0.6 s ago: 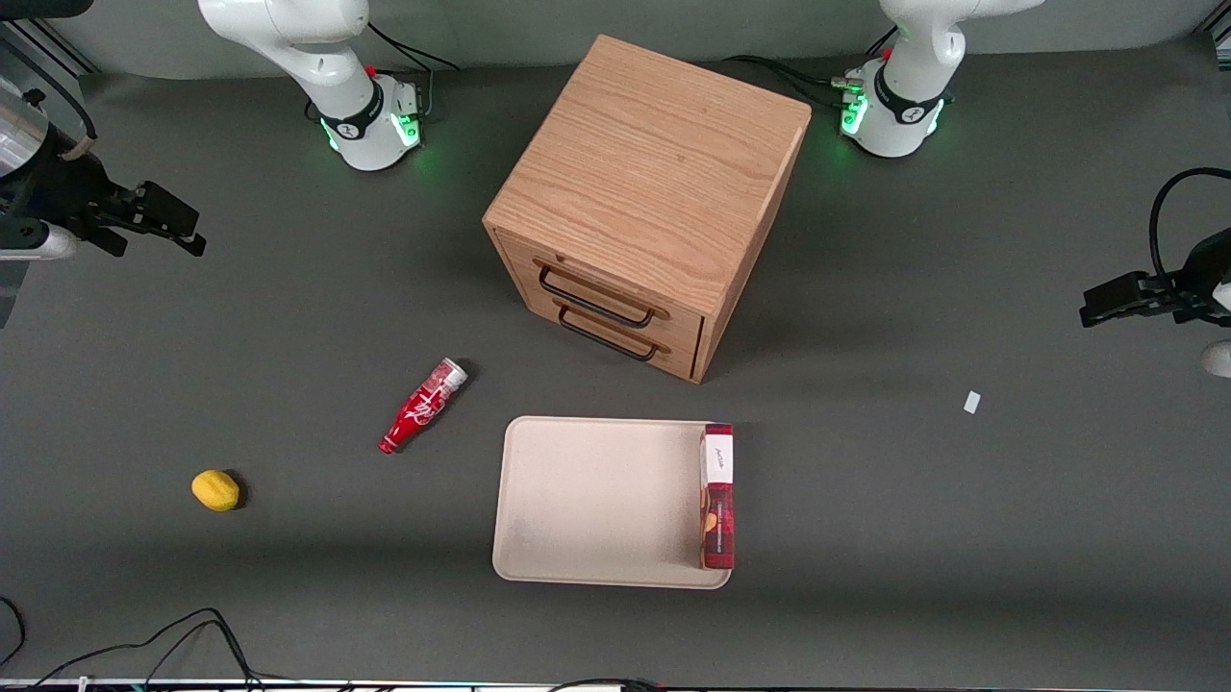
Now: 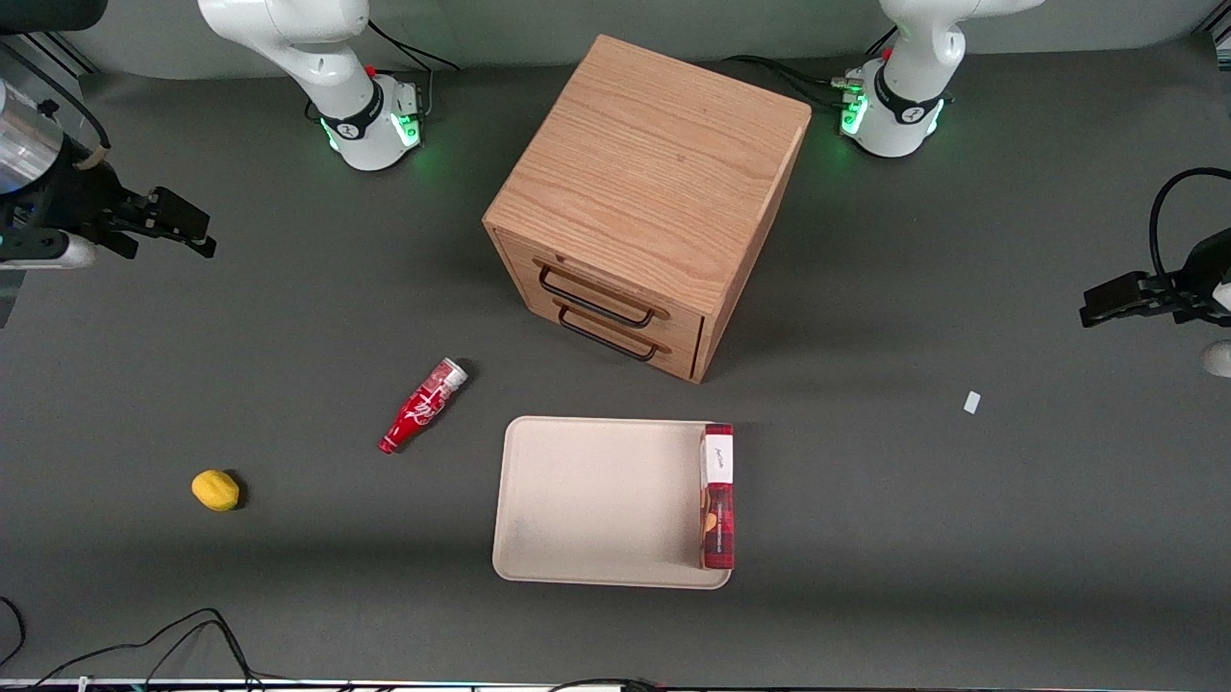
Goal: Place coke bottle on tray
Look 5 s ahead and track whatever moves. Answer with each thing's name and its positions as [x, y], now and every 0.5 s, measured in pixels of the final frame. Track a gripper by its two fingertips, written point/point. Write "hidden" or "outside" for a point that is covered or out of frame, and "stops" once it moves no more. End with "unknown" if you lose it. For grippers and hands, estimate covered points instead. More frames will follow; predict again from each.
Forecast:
red coke bottle: [425, 404] [425, 404] [425, 404] [425, 404] [425, 404] [425, 404] [420, 408] [402, 421] [387, 422] [415, 459] [516, 493]
gripper: [142, 254]/[213, 252] [247, 296]/[311, 307] [336, 366]/[385, 392] [397, 390]/[434, 420] [404, 388]/[439, 418] [408, 390]/[440, 417] [417, 401]/[437, 419] [392, 414]/[417, 432] [372, 407]/[407, 419] [411, 475]/[448, 475] [506, 493]/[537, 491]

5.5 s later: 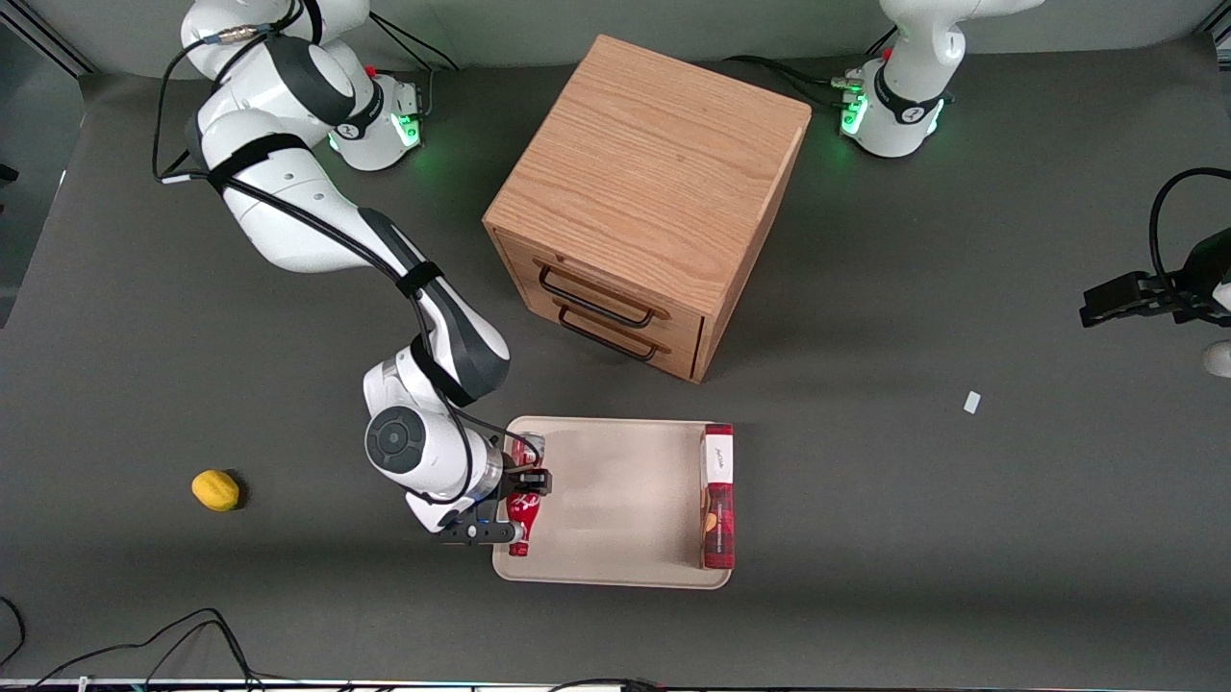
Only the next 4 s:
gripper: [515, 492]/[544, 491] [506, 499]/[535, 499] [500, 503]/[549, 503] [499, 505]/[549, 504] [480, 521]/[533, 519] [356, 476]/[418, 473] [237, 328]/[302, 330] [145, 244]/[211, 246] [111, 243]/[177, 249]

